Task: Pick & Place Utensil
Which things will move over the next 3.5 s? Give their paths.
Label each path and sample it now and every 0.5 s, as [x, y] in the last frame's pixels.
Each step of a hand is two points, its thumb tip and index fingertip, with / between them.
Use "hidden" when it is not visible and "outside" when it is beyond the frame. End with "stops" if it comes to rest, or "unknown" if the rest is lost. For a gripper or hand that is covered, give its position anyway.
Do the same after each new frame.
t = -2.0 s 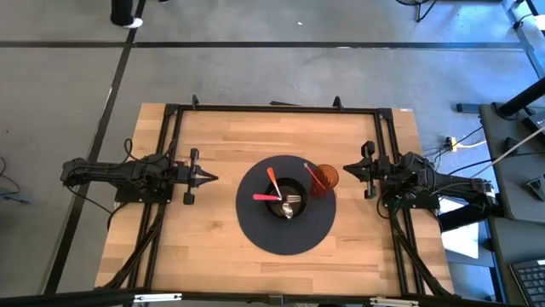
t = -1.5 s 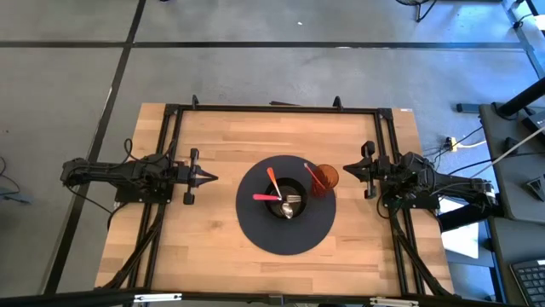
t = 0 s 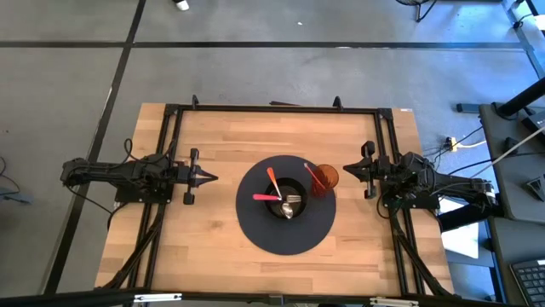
large leafy plant in black pot: hidden hidden hidden hidden [341, 38] [376, 87] [384, 89] [384, 89]
small green plant: hidden hidden hidden [167, 18] [177, 55] [176, 70] [137, 64] [74, 66]
hand on the left: outside outside outside outside [182, 44]/[173, 47] [181, 59]/[171, 63] [145, 55]/[135, 57] [82, 57]/[70, 57]
hand on the right: outside outside outside outside [333, 54]/[337, 58] [361, 110]/[366, 113] [237, 84]/[240, 94] [93, 70]/[89, 82]

